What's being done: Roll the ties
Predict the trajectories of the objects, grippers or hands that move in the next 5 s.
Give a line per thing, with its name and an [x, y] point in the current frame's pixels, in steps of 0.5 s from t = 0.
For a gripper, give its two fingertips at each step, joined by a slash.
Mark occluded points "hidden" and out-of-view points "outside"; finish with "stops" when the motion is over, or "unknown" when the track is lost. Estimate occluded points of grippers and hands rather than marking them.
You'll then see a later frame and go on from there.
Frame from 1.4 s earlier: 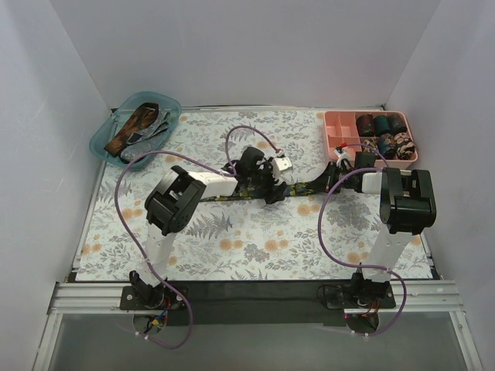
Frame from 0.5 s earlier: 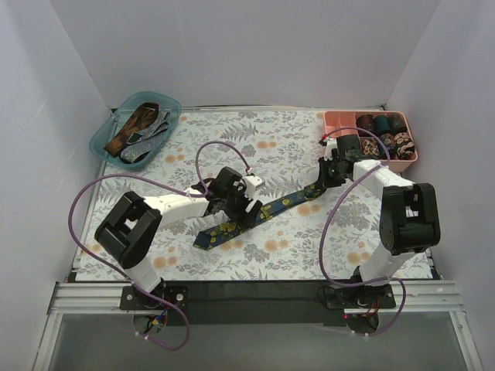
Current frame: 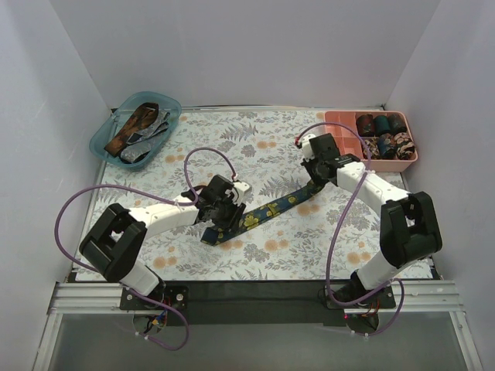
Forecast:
navy tie with yellow flowers: [260, 215] [256, 217] [252, 220] [250, 221] stops
robot's left gripper: [238, 232]/[243, 231] [237, 232]/[242, 230] [236, 233]/[241, 232] [236, 234]/[245, 230] [235, 235]/[245, 231] [234, 235]/[244, 232] [233, 235]/[243, 231] [225, 234]/[240, 229] [231, 221]/[250, 217] [271, 203]/[292, 208] [283, 210]/[302, 218]
robot's right gripper: [318, 180]/[319, 179] [309, 187]/[310, 186] [310, 189]/[311, 188] [312, 191]/[313, 190] [301, 201]/[304, 197] [295, 204]/[303, 195] [289, 205]/[296, 197] [288, 207]/[294, 200] [278, 203]/[292, 191] [305, 188]/[328, 185] [311, 186]/[331, 190]

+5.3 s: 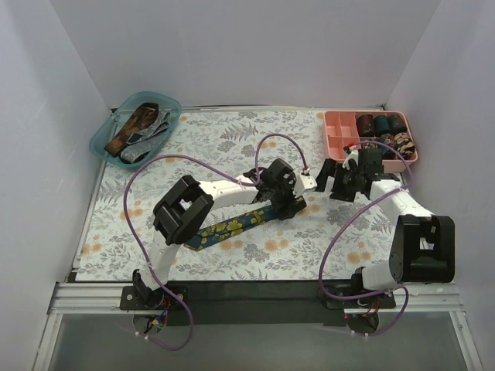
navy tie with yellow flowers: [247, 220] [247, 220] [248, 220] [249, 219] [258, 212] [269, 206] [271, 208] [271, 210] [267, 211] [263, 212] [261, 211]
robot's left gripper: [286, 212]/[300, 219] [291, 213]/[298, 216] [293, 213]/[299, 216] [294, 214]/[300, 216] [281, 216]/[294, 221] [251, 219]/[267, 217] [241, 224]/[249, 222] [244, 223]/[250, 221] [241, 226]/[254, 221] [237, 228]/[251, 223] [237, 229]/[251, 223]
robot's right gripper: [310, 188]/[328, 195] [302, 193]/[314, 200] [296, 197]/[304, 201] [296, 205]/[297, 206] [299, 202]/[300, 202] [315, 189]/[316, 188] [319, 188]/[320, 187] [321, 188]/[322, 187] [316, 194]/[317, 193] [306, 202]/[310, 198] [294, 209]/[303, 201]

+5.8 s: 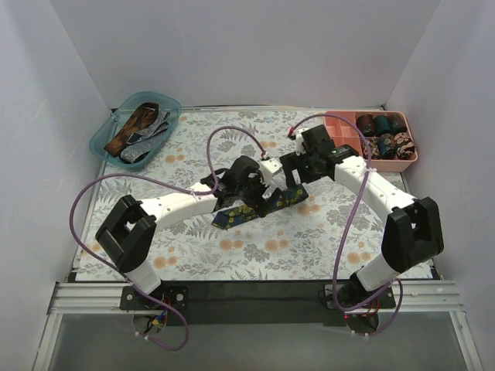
navy tie with yellow flowers: [261, 208] [261, 208] [261, 208] [261, 208] [262, 208] [262, 209] [263, 210] [275, 203] [287, 195] stops
robot's left gripper: [258, 204]/[281, 205] [284, 204]/[304, 213] [286, 203]/[301, 210] [290, 205]/[296, 208] [290, 207]/[296, 210] [290, 208]/[296, 210] [289, 209]/[298, 213] [271, 213]/[286, 215] [247, 216]/[261, 213] [243, 219]/[256, 215] [241, 221]/[255, 217]
robot's right gripper: [289, 184]/[309, 177] [313, 186]/[334, 191] [309, 185]/[327, 191] [302, 188]/[317, 195] [296, 188]/[306, 193] [293, 193]/[300, 197] [294, 198]/[296, 199] [304, 195]/[307, 195] [320, 184]/[325, 183] [318, 184]/[322, 182] [307, 189]/[311, 186]

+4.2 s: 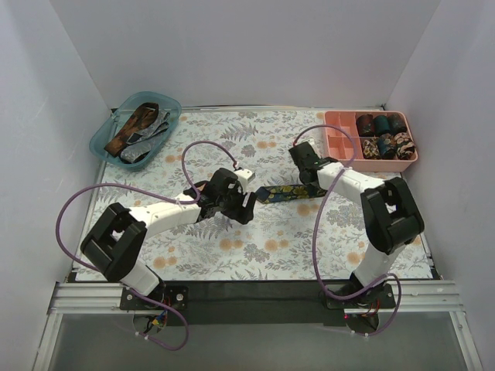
navy tie with yellow flowers: [292, 192] [288, 193] [287, 193] [286, 191] [285, 190] [284, 190] [284, 191] [285, 192] [284, 196] [282, 200] [283, 204]
robot's left gripper: [244, 219]/[258, 214] [242, 221]/[255, 216] [241, 221]/[255, 217] [241, 221]/[256, 217] [253, 194]/[273, 195] [286, 187]/[302, 199] [294, 191]/[309, 203] [297, 197]/[305, 203] [291, 209]/[299, 212] [294, 209]/[302, 211] [296, 210]/[305, 212]
robot's right gripper: [322, 183]/[326, 182] [312, 186]/[315, 184] [302, 192]/[308, 188] [288, 197]/[299, 189] [288, 180]/[311, 174] [314, 184]/[335, 192] [318, 179]/[336, 189] [314, 179]/[330, 190] [301, 184]/[314, 192] [296, 190]/[306, 197] [298, 197]/[300, 199]

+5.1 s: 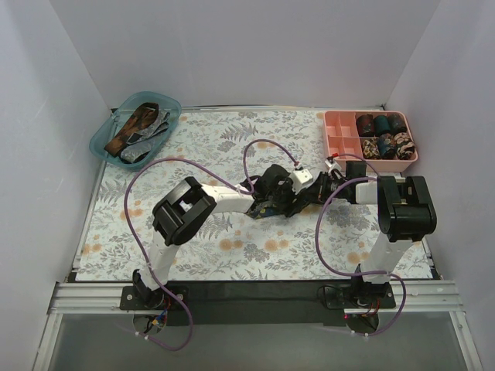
navy tie with yellow flowers: [284, 203] [298, 196] [302, 192] [297, 195] [292, 198] [291, 196] [293, 196] [295, 198] [296, 199] [299, 199] [302, 199]
robot's left gripper: [295, 211]/[306, 213] [270, 217]/[289, 217] [245, 222]/[264, 218] [235, 223]/[254, 218] [233, 224]/[252, 218] [242, 221]/[264, 218] [276, 202]/[298, 206] [286, 206]/[307, 213] [293, 210]/[302, 213] stops
robot's right gripper: [299, 198]/[299, 198] [308, 189]/[310, 189] [314, 180]/[317, 179] [295, 190]/[297, 187] [278, 199]/[288, 190] [274, 193]/[296, 180] [312, 183]/[336, 184] [318, 183]/[339, 191] [311, 182]/[328, 191] [301, 190]/[313, 197] [297, 195]/[302, 199]

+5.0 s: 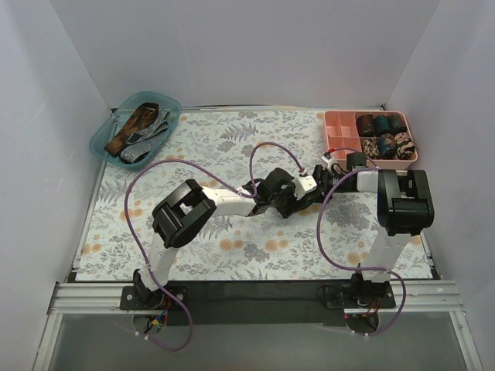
navy tie with yellow flowers: [302, 199] [303, 197] [312, 141] [336, 117] [347, 124] stops
robot's left gripper: [295, 211]/[303, 214] [292, 210]/[302, 214] [245, 191]/[266, 189] [219, 212]/[241, 204] [219, 214]/[241, 205] [219, 218]/[241, 209] [218, 222]/[240, 213] [216, 226]/[238, 216] [217, 226]/[238, 217] [209, 210]/[231, 200] [162, 192]/[183, 176]
robot's right gripper: [297, 195]/[302, 199] [297, 196]/[300, 197] [311, 144]/[316, 143] [337, 113]/[343, 113] [350, 120]/[356, 121] [355, 122]/[361, 122] [348, 126]/[354, 126] [344, 130]/[353, 130] [341, 123]/[356, 123] [349, 99]/[374, 99] [370, 148]/[404, 153]

